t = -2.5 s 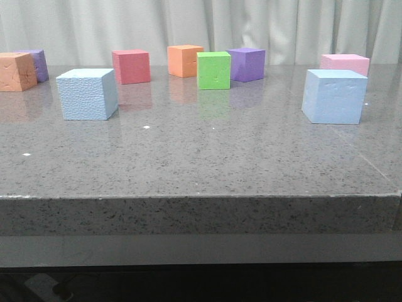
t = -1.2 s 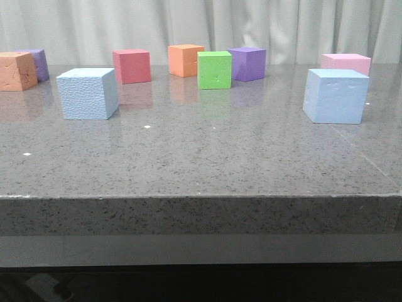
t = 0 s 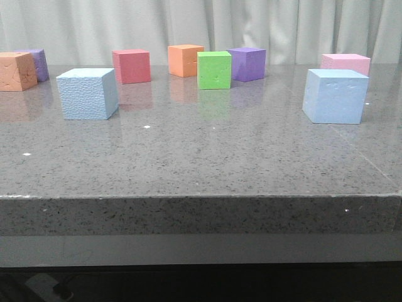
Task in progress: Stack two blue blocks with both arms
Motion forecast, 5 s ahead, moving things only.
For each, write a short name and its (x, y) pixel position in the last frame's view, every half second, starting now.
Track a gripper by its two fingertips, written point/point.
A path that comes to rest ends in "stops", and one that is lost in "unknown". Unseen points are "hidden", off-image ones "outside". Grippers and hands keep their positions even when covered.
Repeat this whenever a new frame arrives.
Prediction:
smooth light blue block: (335, 96) (335, 96) (335, 96) (335, 96) (335, 96) (335, 96) (335, 96) (308, 81) (261, 73) (227, 96) (226, 97)
robot's right gripper: outside outside outside outside outside (320, 38)/(368, 43) (304, 82)/(348, 87) (304, 77)/(339, 82) (209, 59)/(245, 63) (196, 76)/(242, 78) (221, 25)/(270, 24)

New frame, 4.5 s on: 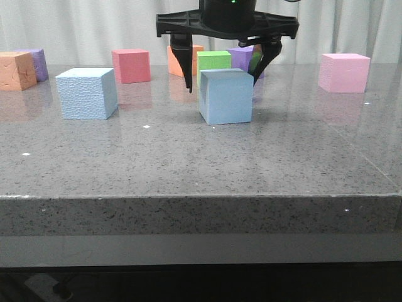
textured light blue block: (87, 94) (87, 94) (87, 94) (87, 94) (87, 94) (87, 94) (87, 94) (89, 92) (92, 90) (99, 85) (200, 16)
robot's left gripper: outside outside outside outside outside outside outside (50, 40)/(91, 38) (73, 93)/(112, 93) (89, 85)/(118, 86) (200, 6)/(215, 15)
robot's right gripper: (196, 76)/(242, 78) (223, 23)/(272, 22) outside outside outside stops

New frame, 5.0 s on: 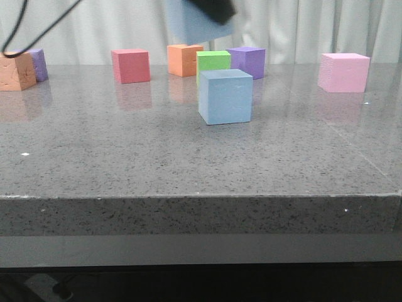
textured light blue block: (199, 16) (223, 5) (224, 46) (225, 48) stops
robot's left gripper: (193, 7)/(209, 16) outside/(234, 3) (223, 38)/(234, 51) (222, 37)/(235, 52) (220, 18)/(237, 31) outside outside outside outside outside outside

